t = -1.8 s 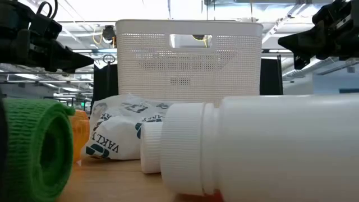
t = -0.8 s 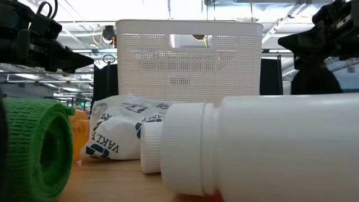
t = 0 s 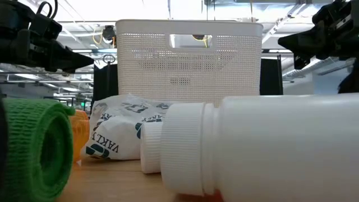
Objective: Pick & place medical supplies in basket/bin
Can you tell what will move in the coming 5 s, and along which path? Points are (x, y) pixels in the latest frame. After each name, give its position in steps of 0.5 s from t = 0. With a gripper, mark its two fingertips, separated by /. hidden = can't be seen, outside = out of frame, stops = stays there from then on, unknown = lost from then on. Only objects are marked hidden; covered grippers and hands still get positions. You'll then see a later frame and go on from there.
robot's left gripper: (93, 62)/(91, 61) (93, 62)/(91, 61) (93, 62)/(91, 61) (93, 62)/(91, 61) (93, 62)/(91, 61) (93, 62)/(91, 60) (94, 55)/(92, 53) (91, 49)/(88, 46) (93, 50)/(91, 48) stops
robot's right gripper: (280, 41)/(280, 41) (280, 41)/(280, 41) (280, 42)/(280, 42) (280, 41)/(280, 41) (280, 41)/(280, 41) (280, 41)/(280, 41) (280, 37)/(280, 37) (280, 36)/(280, 36) (290, 19)/(290, 19) outside outside

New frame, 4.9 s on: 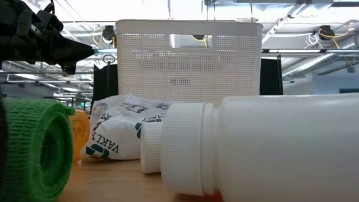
red bottle with white cap: (220, 147) (220, 147) (220, 147) (220, 147) (220, 147) (220, 146) (213, 137) hidden hidden hidden hidden
large white plastic bottle: (272, 150) (272, 150) (272, 150) (272, 150) (272, 150) (272, 150) (287, 152) (297, 154) stops
robot's right gripper: outside (240, 21)/(216, 32) (282, 75)/(236, 80) (295, 69)/(238, 79) (276, 129)/(227, 125) (285, 142)/(233, 139) (263, 138)/(235, 137) (238, 19)/(214, 33) outside outside outside

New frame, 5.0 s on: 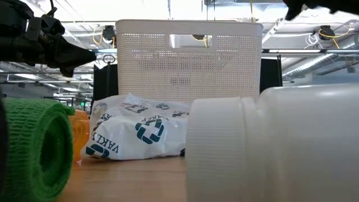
red bottle with white cap: hidden (194, 1) (190, 49) hidden hidden hidden hidden hidden hidden hidden hidden
robot's left gripper: (96, 58)/(95, 55) (96, 57)/(95, 55) (96, 57)/(95, 55) (96, 57)/(95, 55) (96, 58)/(95, 56) (97, 58)/(95, 56) (96, 58)/(95, 56) (96, 58)/(95, 56) (96, 60)/(95, 58) (96, 58)/(95, 56) (90, 20)/(87, 16)
robot's right gripper: outside outside/(202, 1) (183, 67)/(182, 67) (180, 101)/(179, 102) (183, 123)/(182, 122) (184, 117)/(183, 117) (192, 60)/(190, 64) outside (264, 0)/(264, 0) (267, 33)/(267, 33) (268, 36)/(268, 36)

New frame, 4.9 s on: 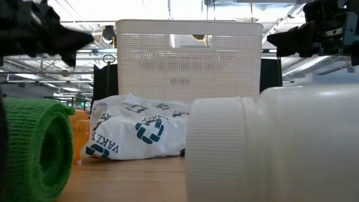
orange pill bottle: (52, 137) (52, 137) (52, 137) (52, 137) (52, 137) (52, 137) (52, 137) (52, 137) (45, 137) (42, 122) (81, 1)
robot's left gripper: (93, 35)/(90, 31) outside outside outside (54, 14)/(51, 0) (85, 42)/(89, 10) (60, 87)/(68, 44) (44, 133)/(42, 106) (46, 152)/(26, 149) (46, 145)/(33, 141) (104, 5)/outside

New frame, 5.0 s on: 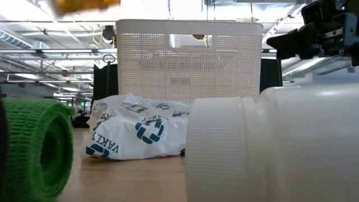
orange pill bottle: (81, 1) hidden hidden (111, 7) (151, 12) hidden hidden hidden hidden hidden hidden
robot's left gripper: (104, 5)/outside outside outside (103, 8)/outside (153, 15)/(155, 8) (199, 65)/(202, 61) (202, 109)/(206, 105) (197, 123)/(201, 120) (198, 121)/(204, 116) (195, 34)/(194, 27) (141, 6)/(141, 6)
robot's right gripper: (268, 40)/(268, 40) (268, 44)/(268, 44) (268, 46)/(268, 46) (268, 46)/(268, 46) (268, 44)/(268, 44) (268, 45)/(268, 45) (268, 43)/(268, 43) (268, 43)/(268, 43) (268, 43)/(268, 43) (268, 41)/(268, 41) (268, 30)/(268, 30)

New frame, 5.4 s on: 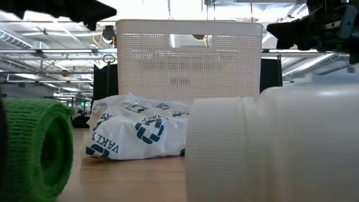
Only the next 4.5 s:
robot's left gripper: (116, 12)/(115, 12) (106, 32)/(106, 32) (108, 29)/(107, 28) stops
robot's right gripper: (268, 27)/(268, 27) (268, 28)/(268, 28) (273, 4)/(273, 4) outside outside outside outside outside/(284, 2) outside/(261, 80) outside/(283, 142)

